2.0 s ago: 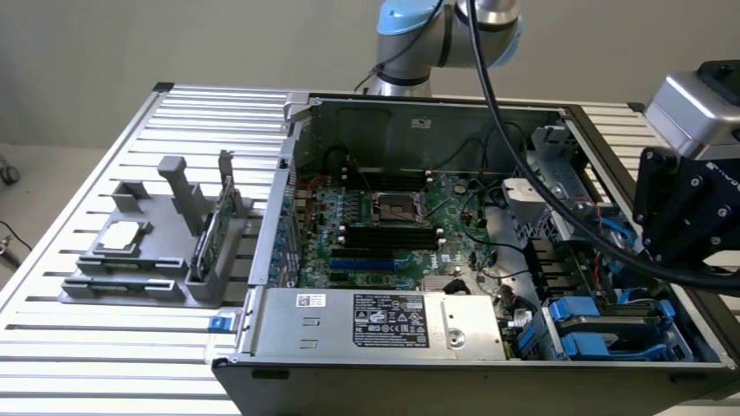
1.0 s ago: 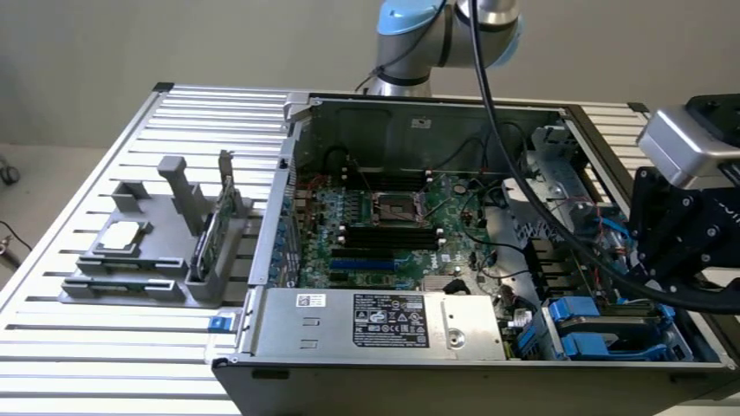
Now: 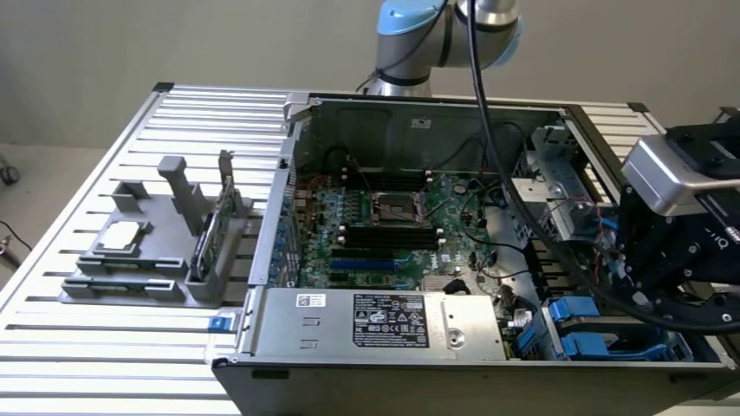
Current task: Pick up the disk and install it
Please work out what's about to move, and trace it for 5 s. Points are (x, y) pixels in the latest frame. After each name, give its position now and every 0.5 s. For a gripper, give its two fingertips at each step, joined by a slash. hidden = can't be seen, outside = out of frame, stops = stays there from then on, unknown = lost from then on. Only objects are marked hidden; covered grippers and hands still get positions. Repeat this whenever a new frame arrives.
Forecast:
black robot gripper: (602, 295)/(607, 299) (599, 299)/(603, 304) (596, 303)/(600, 307) (593, 306)/(598, 311) (591, 309)/(595, 313) (590, 310)/(594, 314) (597, 301)/(602, 306) (605, 292)/(609, 296) (611, 285)/(615, 289) stops

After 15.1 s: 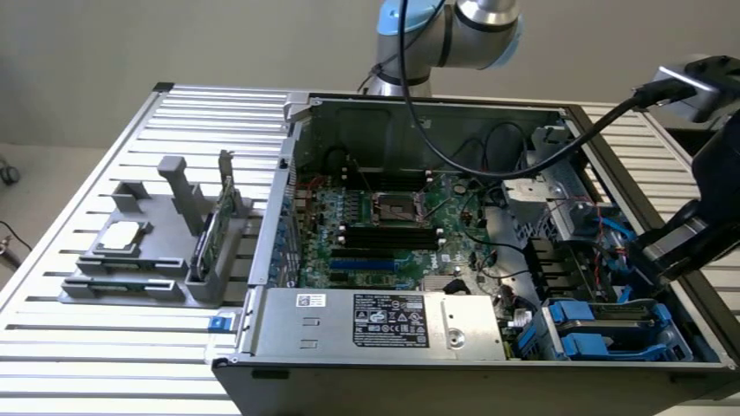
black robot gripper: (620, 277)/(619, 282) (623, 279)/(620, 283) (626, 281)/(622, 284) (630, 284)/(625, 285) (632, 286)/(628, 286) (635, 288)/(630, 287) stops

